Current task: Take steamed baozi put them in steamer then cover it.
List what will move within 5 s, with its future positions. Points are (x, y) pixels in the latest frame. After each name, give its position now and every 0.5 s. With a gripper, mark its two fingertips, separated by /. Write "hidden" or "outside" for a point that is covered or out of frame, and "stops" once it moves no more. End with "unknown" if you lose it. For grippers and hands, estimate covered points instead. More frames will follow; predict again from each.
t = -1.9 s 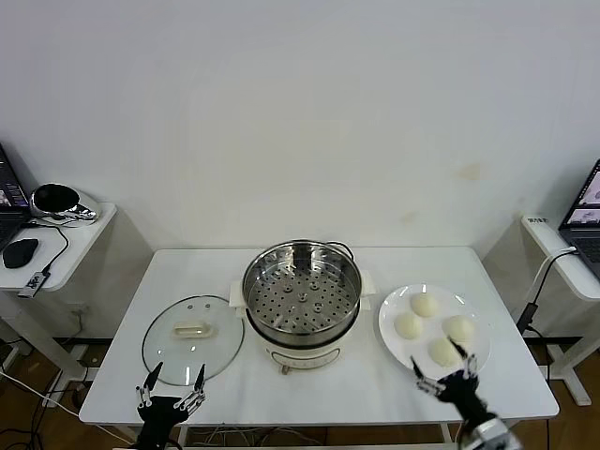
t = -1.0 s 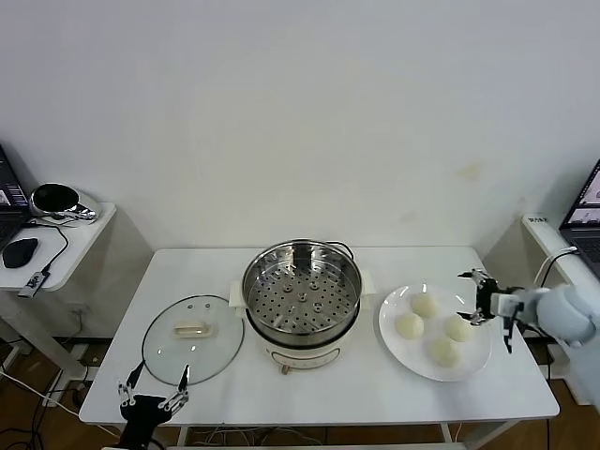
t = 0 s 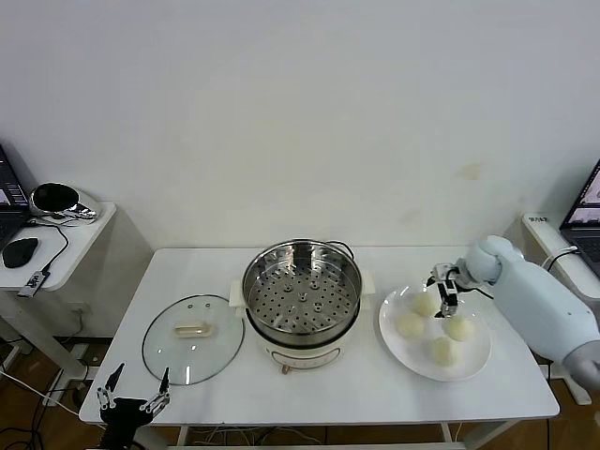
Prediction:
white baozi: (425, 305) (424, 304) (424, 295) (426, 276) (392, 237) (329, 242) (309, 255) (302, 267) stops
robot's left gripper: (119, 344)/(165, 349) (117, 345)/(163, 349) (116, 345)/(162, 349) (123, 341)/(168, 346) (126, 332)/(170, 337) (118, 333)/(163, 337) (111, 335)/(157, 338) (110, 335)/(156, 337) (109, 332)/(155, 335) (110, 325)/(156, 329) (109, 326)/(156, 329)
robot's right gripper: (424, 273)/(431, 302) (422, 277)/(428, 303) (423, 277)/(428, 297) (419, 243)/(425, 263) (369, 206)/(380, 228) (302, 229)/(320, 245) (291, 246)/(312, 256) (287, 251)/(312, 260) (296, 230)/(325, 249) (372, 234)/(390, 268) (420, 270)/(435, 305)

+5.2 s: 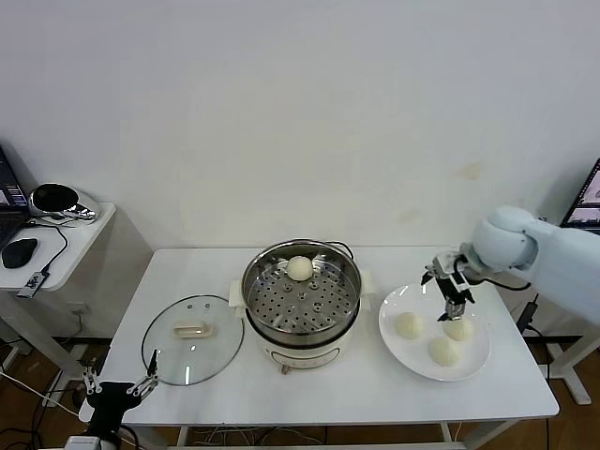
white baozi: (409, 325) (409, 325) (408, 325) (407, 324) (407, 321) (414, 294) (374, 256) (299, 264) (270, 286) (269, 291) (269, 292)
robot's right gripper: (424, 277)/(438, 311) (414, 295)/(426, 328) (405, 295)/(415, 326) (403, 298)/(411, 323) (405, 296)/(412, 317) (409, 258)/(415, 281) (354, 232)/(359, 257) (292, 248)/(293, 272) (271, 266)/(271, 289) (275, 260)/(274, 291) (332, 243)/(340, 277)

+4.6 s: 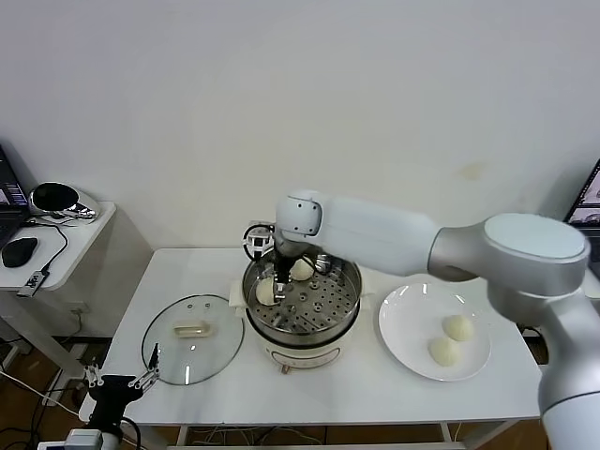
white baozi: (444, 352) (444, 352) (444, 352) (444, 352) (444, 352) (444, 350) (439, 330) (418, 286) (350, 248) (327, 278) (304, 307)
robot's right gripper: (279, 255)/(278, 287) (352, 245)/(361, 279) (427, 277)/(440, 314) (446, 307)/(460, 343) (441, 322)/(454, 356) (439, 325)/(449, 353) (439, 313)/(447, 335) (410, 242)/(418, 265) (330, 232)/(345, 254) (290, 272)/(312, 286) (290, 298)/(315, 306)

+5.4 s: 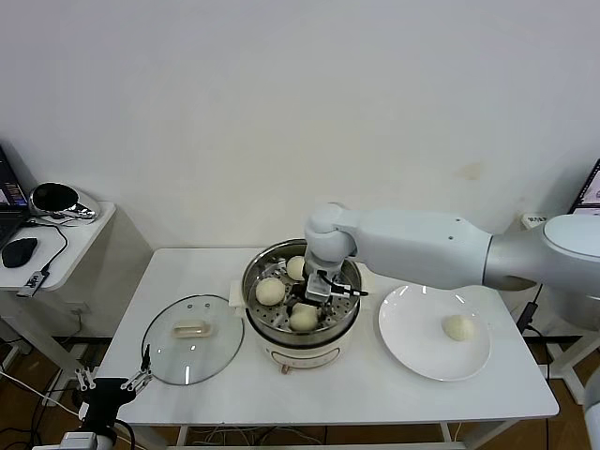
white baozi: (458, 328) (458, 328) (458, 328) (458, 328) (458, 328) (458, 328) (457, 325) (440, 293) (423, 262) (350, 253) (324, 276)
robot's right gripper: (287, 306)/(318, 314) (296, 271)/(332, 288) (390, 244)/(411, 277) (455, 271)/(469, 305) (469, 291)/(480, 324) (456, 296)/(466, 328) (454, 300)/(461, 325) (458, 290)/(464, 313) (411, 234)/(416, 258) (338, 231)/(342, 256) (320, 256)/(324, 280)

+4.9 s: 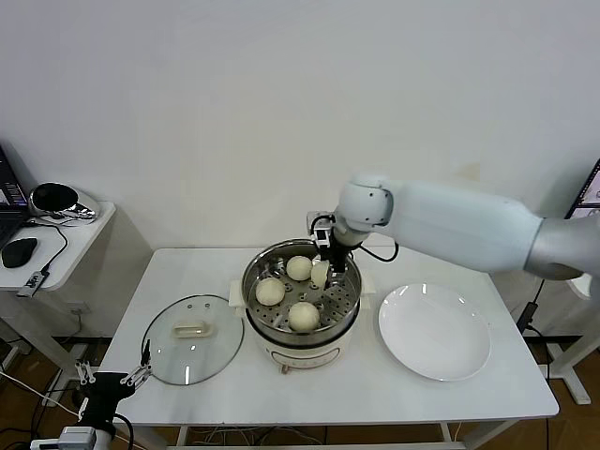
white baozi: (323, 274) (327, 285) stops
robot's left gripper: (98, 317)/(146, 320) (98, 318)/(146, 320) (99, 318)/(146, 320) (99, 317)/(147, 320) (105, 316)/(152, 317) (113, 313)/(157, 323) (143, 312)/(160, 334) (176, 300)/(181, 322) (189, 289)/(193, 311) (189, 280)/(192, 302) (188, 288)/(190, 298)
robot's right gripper: (321, 253)/(324, 277) (325, 262)/(328, 286) (327, 254)/(332, 287) (327, 242)/(324, 278) (336, 213)/(313, 245) (466, 239)/(424, 249) (571, 292)/(517, 287) (598, 319)/(541, 308) (598, 330)/(542, 318) outside/(543, 322) (597, 336)/(540, 325)

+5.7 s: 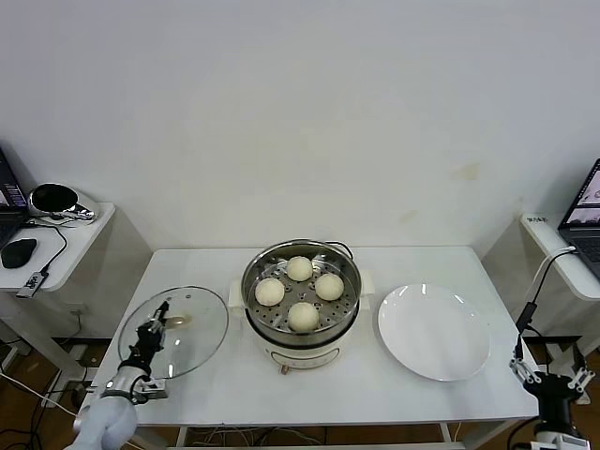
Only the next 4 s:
glass lid with cream handle: (173, 332) (130, 313) (178, 286) (241, 283) (283, 283) (301, 286) stops
robot's left gripper: (168, 283)/(169, 285) (121, 260)/(123, 262) (165, 229)/(167, 231) (239, 223)/(240, 226) (278, 226)/(278, 229) (301, 230)/(301, 232) (300, 230)/(300, 233) (302, 232)/(302, 235) (295, 227)/(298, 244)
robot's right gripper: (585, 330)/(530, 321) (566, 326)/(513, 320) (540, 323)/(490, 320) (523, 320)/(475, 318) (516, 322)/(469, 321) (513, 323)/(466, 323) (512, 325)/(466, 325) (510, 325)/(464, 326) (507, 326)/(462, 326)

